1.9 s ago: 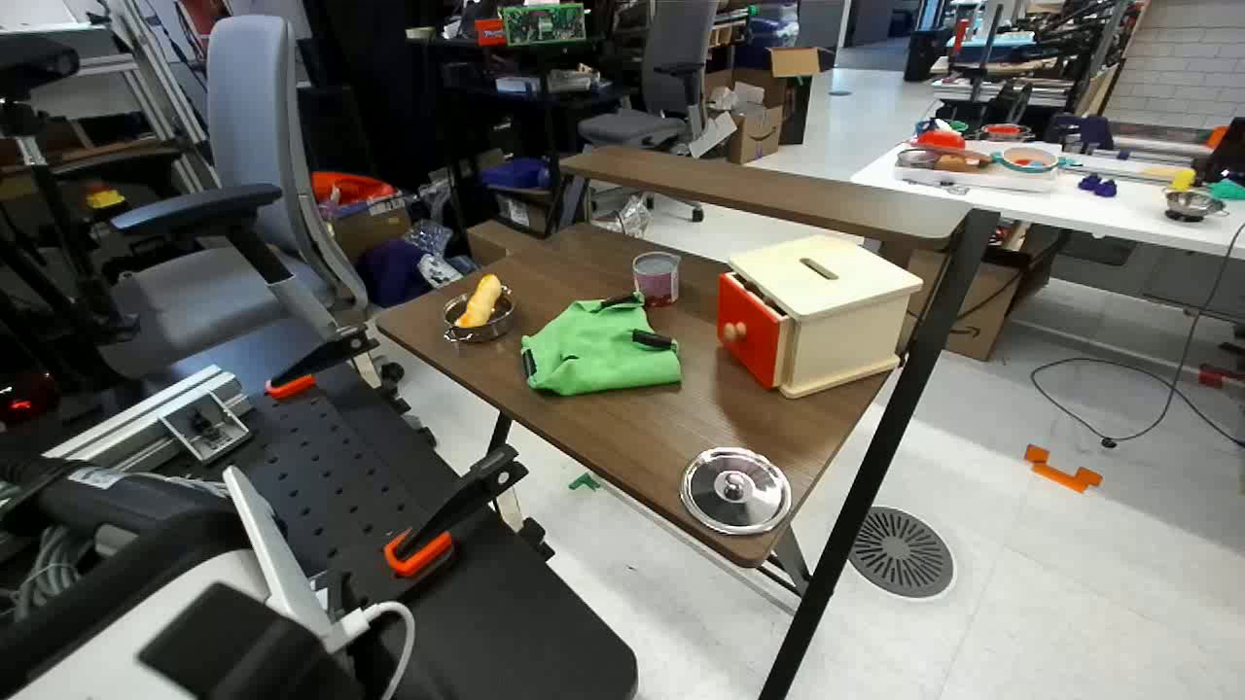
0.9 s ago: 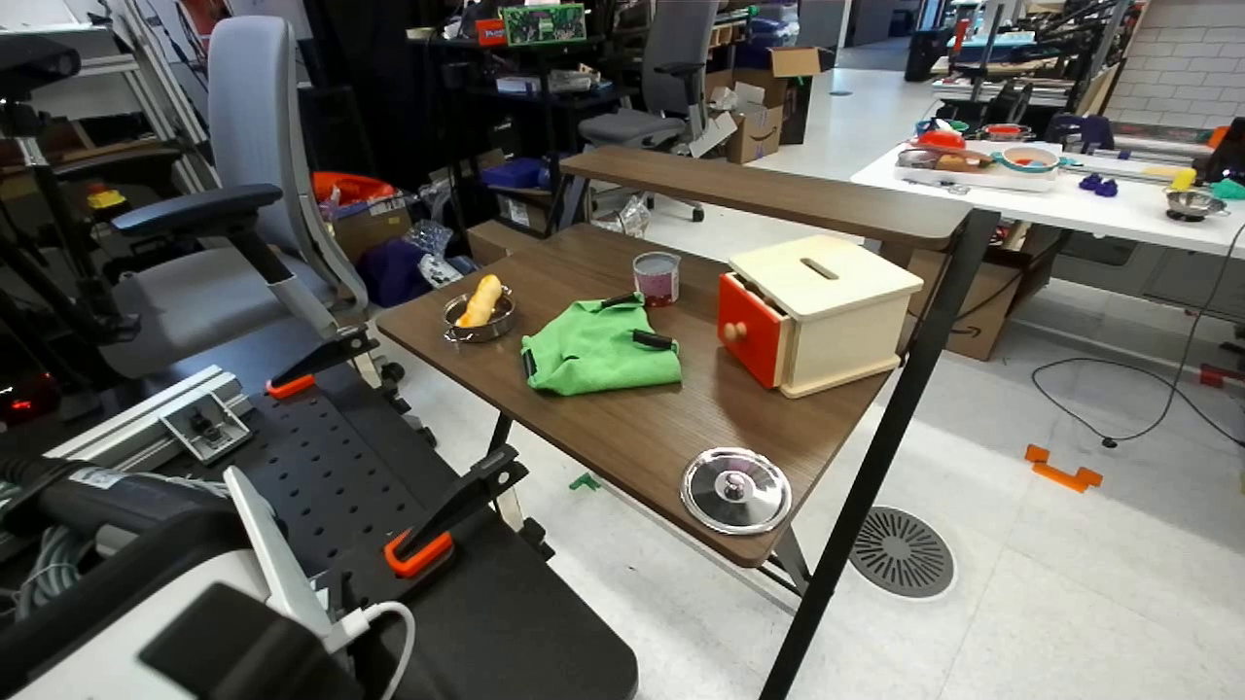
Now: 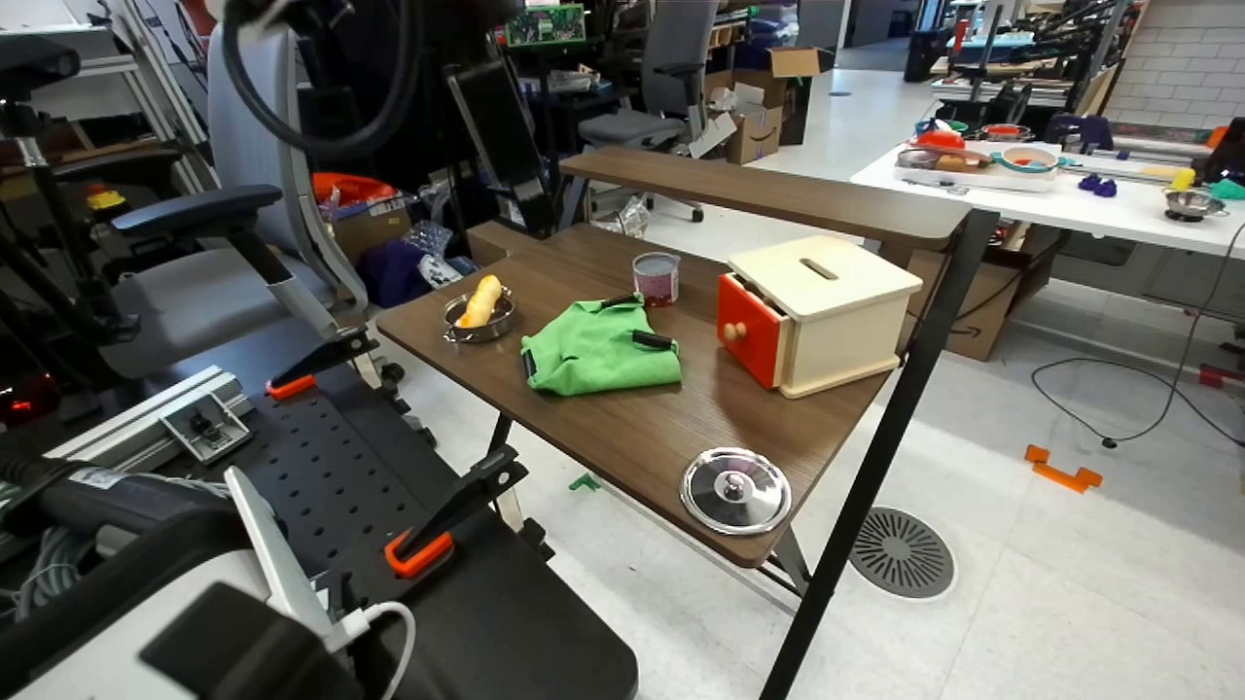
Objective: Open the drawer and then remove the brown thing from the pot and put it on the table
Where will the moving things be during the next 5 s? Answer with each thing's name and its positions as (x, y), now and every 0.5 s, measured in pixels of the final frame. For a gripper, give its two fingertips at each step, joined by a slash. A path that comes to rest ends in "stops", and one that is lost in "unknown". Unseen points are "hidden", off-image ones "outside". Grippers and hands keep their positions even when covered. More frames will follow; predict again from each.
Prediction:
wooden drawer with red front: (794, 321) (794, 321) (794, 321) (794, 321) (794, 321) (794, 321) (796, 321) (769, 328) (741, 335) (715, 342) (707, 342)
green cloth with black trim: (599, 350) (599, 350) (599, 350) (599, 350) (599, 350) (599, 350) (599, 350) (593, 350) (587, 350) (578, 350) (572, 350)
gripper: (544, 221)/(532, 181) (634, 354)/(611, 303) (675, 359)/(650, 314) (720, 358)/(690, 316) (748, 363)/(714, 322) (753, 357)/(728, 331) (740, 346)/(730, 336) (725, 348)/(716, 338) (685, 353)/(677, 343) (652, 365)/(645, 355) (652, 362)/(636, 336)

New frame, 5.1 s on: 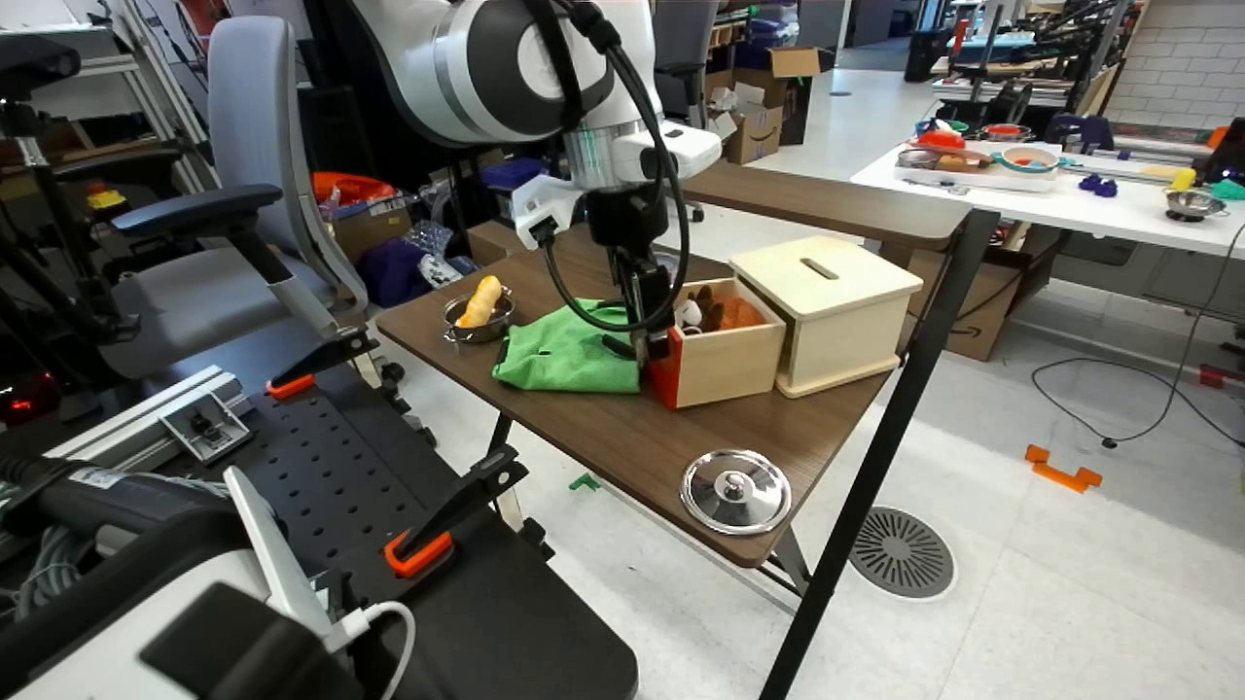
gripper: (659, 356)/(640, 326) (674, 298)/(652, 265) (602, 206)/(580, 179) (517, 233)/(501, 203) (466, 265)/(442, 232) (484, 304)/(451, 276) (503, 304)/(466, 281) (511, 304)/(475, 282) (512, 303)/(477, 281) (512, 303)/(476, 281) (512, 289)/(475, 267)

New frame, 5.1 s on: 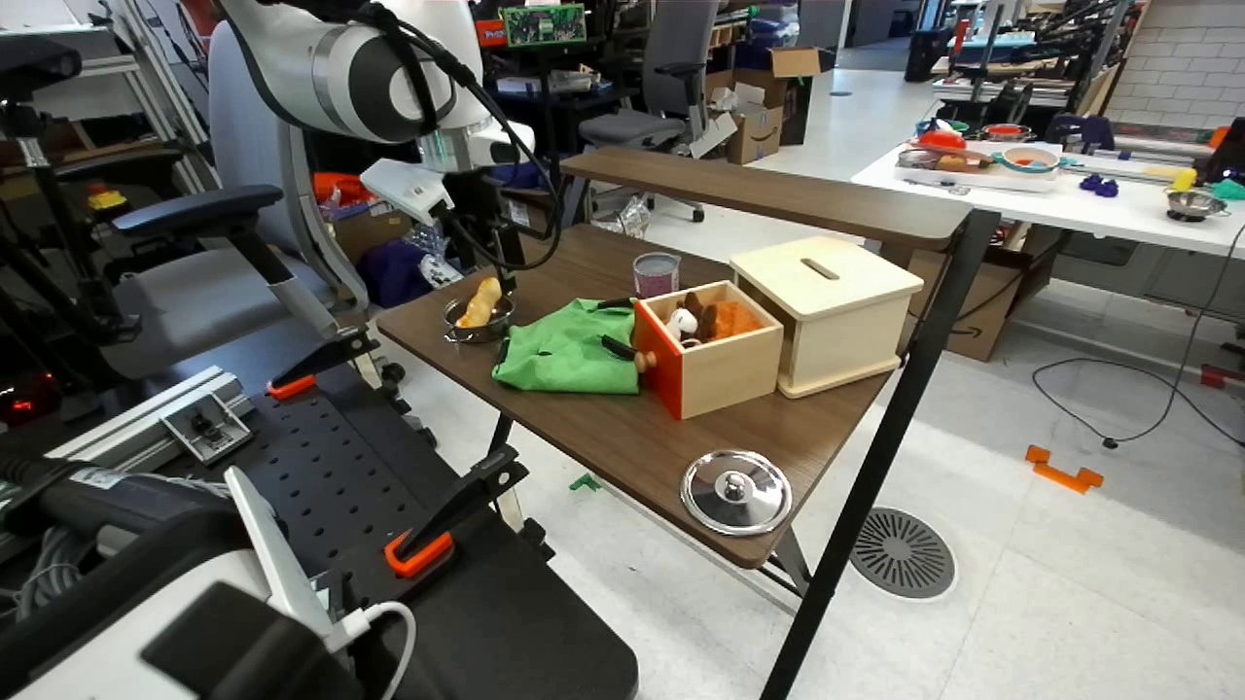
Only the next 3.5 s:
light brown toy bread: (480, 301) (480, 304) (479, 305) (479, 304) (480, 295) (511, 278) (557, 287) (560, 297)
gripper: (509, 288)/(472, 267) (497, 289)/(473, 275) (500, 295)/(470, 278) (498, 297)/(475, 284) (492, 291)/(479, 284) (530, 257)/(517, 250) (578, 282)/(564, 275) (585, 293)/(568, 285)

